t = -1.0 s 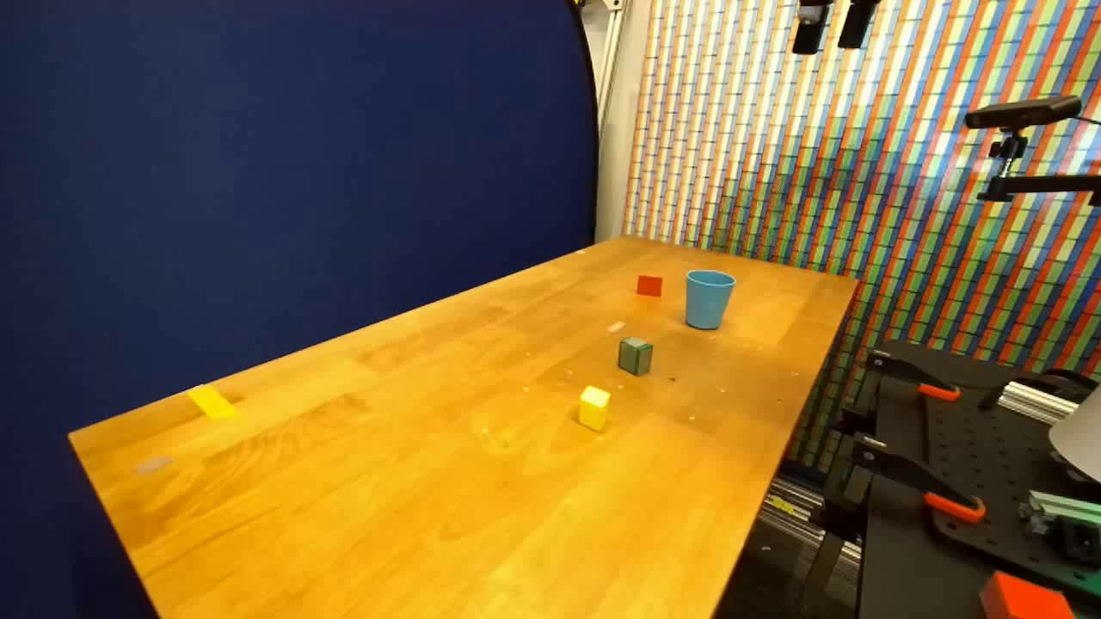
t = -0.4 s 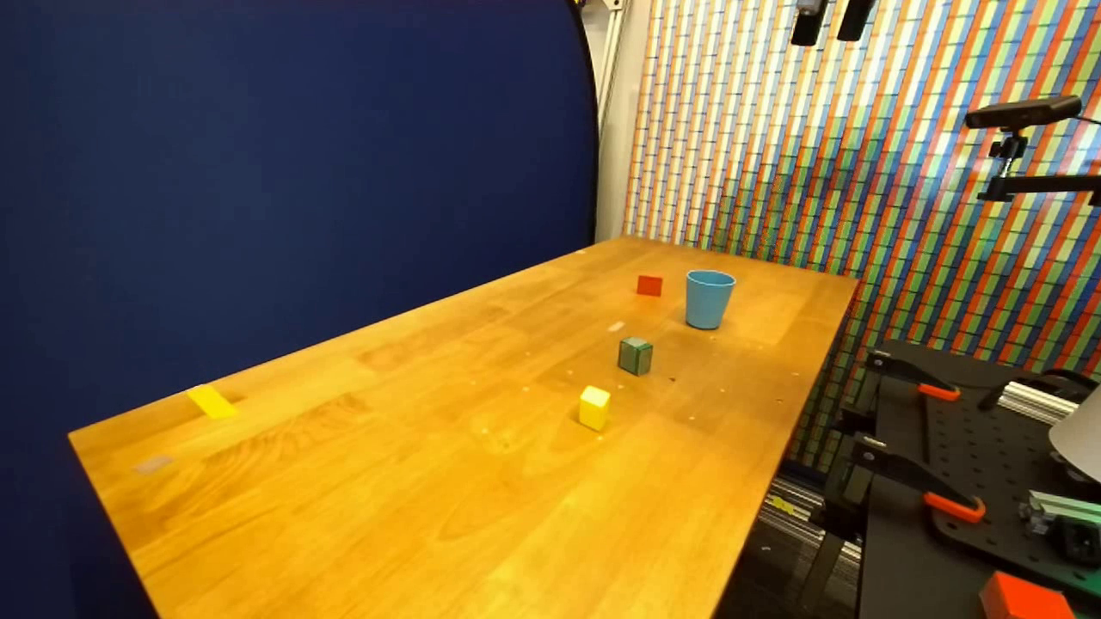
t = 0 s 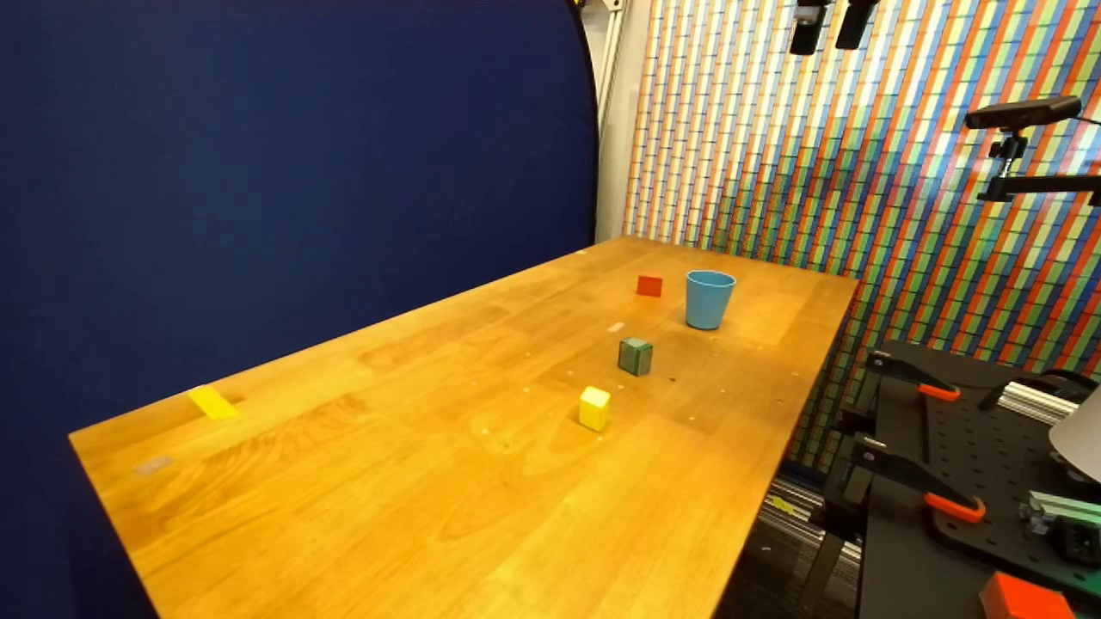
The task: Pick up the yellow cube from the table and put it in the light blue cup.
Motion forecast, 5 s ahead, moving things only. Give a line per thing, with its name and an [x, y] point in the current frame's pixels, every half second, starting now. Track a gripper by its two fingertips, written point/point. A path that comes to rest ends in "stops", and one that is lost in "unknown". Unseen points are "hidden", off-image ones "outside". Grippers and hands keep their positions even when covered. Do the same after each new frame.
yellow cube: [594, 407] [594, 407] [594, 407] [594, 407] [595, 407] [597, 394] [611, 313] [667, 228] [714, 218] [725, 230] [724, 250]
gripper: [842, 48]/[801, 55] [753, 188]/[711, 193] [688, 316]/[647, 334] [645, 367]/[605, 391] [626, 391]/[589, 418] [608, 406]/[590, 422] [609, 315]/[594, 323] [679, 225]/[661, 231] [724, 222]/[705, 229] [733, 238]/[714, 244] [734, 247]/[716, 253]

